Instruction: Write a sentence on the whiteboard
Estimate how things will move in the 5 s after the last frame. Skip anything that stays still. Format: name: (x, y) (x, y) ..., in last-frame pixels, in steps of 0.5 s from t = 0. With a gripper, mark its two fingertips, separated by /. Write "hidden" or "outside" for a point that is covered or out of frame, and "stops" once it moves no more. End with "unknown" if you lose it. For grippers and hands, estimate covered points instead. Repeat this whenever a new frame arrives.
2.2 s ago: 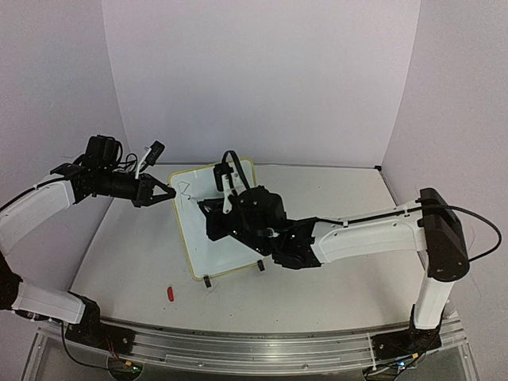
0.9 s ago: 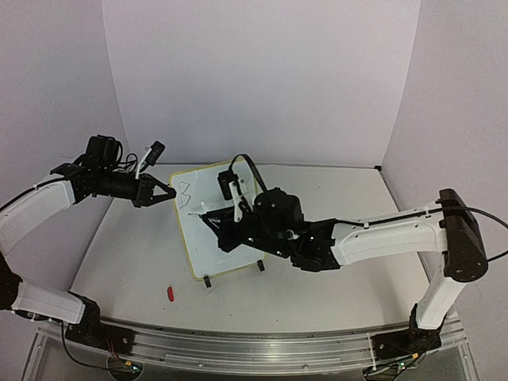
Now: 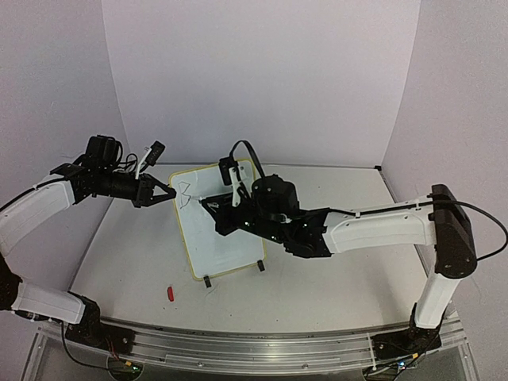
white marker pen: (206, 203) (206, 198) (207, 198) (208, 201) (210, 203) (210, 201) (211, 197) (216, 194) (220, 191) (219, 194) (217, 196)
right gripper: (201, 203)/(202, 199) (201, 198)/(202, 194) (201, 198)/(203, 194) (203, 201)/(204, 197) (205, 204)/(206, 200) (205, 201)/(206, 197) (207, 196)/(208, 193) (211, 194)/(213, 190) (216, 192)/(217, 188) (214, 195)/(215, 191) (212, 196)/(214, 192)

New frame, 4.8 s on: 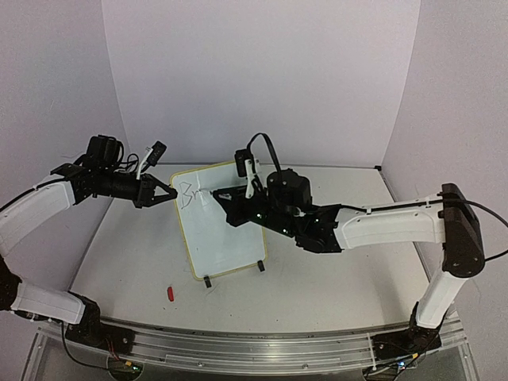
white marker pen: (217, 194) (217, 199) (217, 198) (217, 193) (217, 190) (216, 189) (214, 191) (213, 193) (218, 197) (223, 198) (227, 196)
right gripper: (212, 194)/(214, 190) (212, 199)/(214, 195) (213, 199)/(214, 195) (213, 193)/(214, 190) (212, 190)/(213, 186) (211, 189)/(213, 185) (210, 191)/(211, 187) (208, 193)/(209, 189) (213, 198)/(215, 194) (219, 199)/(220, 194) (223, 197)/(224, 193)

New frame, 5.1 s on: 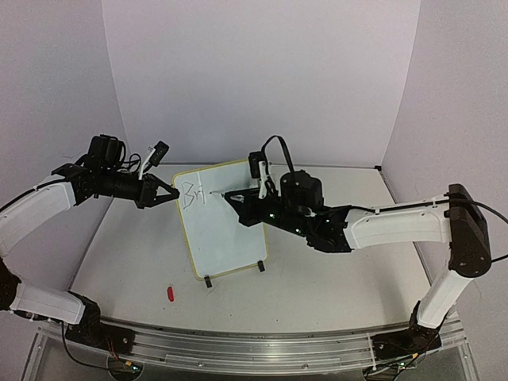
white marker pen: (228, 196) (225, 196) (224, 197) (226, 199) (228, 199) (229, 197) (229, 199) (230, 207) (226, 209) (232, 187) (231, 183)
right gripper: (224, 197)/(225, 193) (220, 197)/(221, 193) (219, 198)/(220, 194) (221, 199)/(222, 195) (223, 200)/(224, 196) (224, 198)/(225, 194) (225, 200)/(225, 196) (225, 208)/(226, 204) (220, 209)/(221, 205) (227, 188)/(229, 184) (226, 183)/(228, 179)

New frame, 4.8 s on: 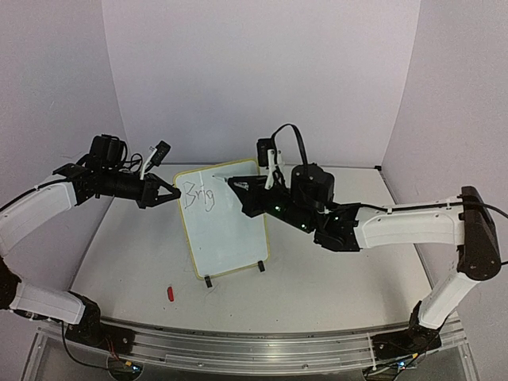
white marker pen: (232, 182) (230, 183) (232, 196) (233, 196) (235, 196) (236, 195) (239, 199) (243, 200) (248, 195) stops
right gripper: (227, 182)/(229, 178) (225, 184)/(227, 180) (227, 197)/(228, 193) (229, 197)/(230, 193) (231, 197)/(232, 193) (232, 196)/(233, 192) (235, 200)/(236, 196) (239, 201)/(240, 197) (243, 196)/(244, 192) stops

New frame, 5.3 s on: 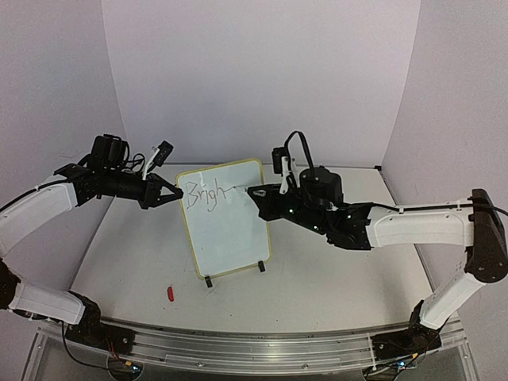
white marker pen: (251, 191) (248, 184) (245, 184) (249, 189) (255, 193) (256, 197) (256, 197) (259, 192) (258, 192) (255, 197) (256, 201)
right gripper: (247, 192)/(248, 188) (243, 185)/(244, 181) (241, 185)/(242, 181) (245, 189)/(246, 185) (251, 194)/(252, 190) (252, 197)/(253, 193) (252, 197)/(253, 193) (255, 193)/(256, 189) (253, 192)/(255, 188) (251, 197)/(252, 194) (252, 202)/(253, 198)

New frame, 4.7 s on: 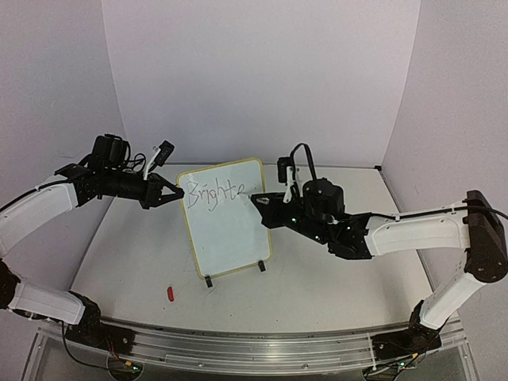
white marker pen: (254, 198) (258, 200) (267, 195) (264, 188) (262, 187) (264, 189) (265, 195) (265, 195) (267, 191) (269, 189) (269, 197)
right gripper: (250, 199)/(252, 195) (253, 201)/(255, 197) (262, 195)/(264, 191) (259, 188)/(261, 184) (258, 187)/(259, 183) (260, 189)/(261, 185) (261, 195)/(263, 191) (261, 196)/(263, 192) (264, 191)/(265, 187) (266, 189)/(267, 185) (263, 198)/(265, 193)

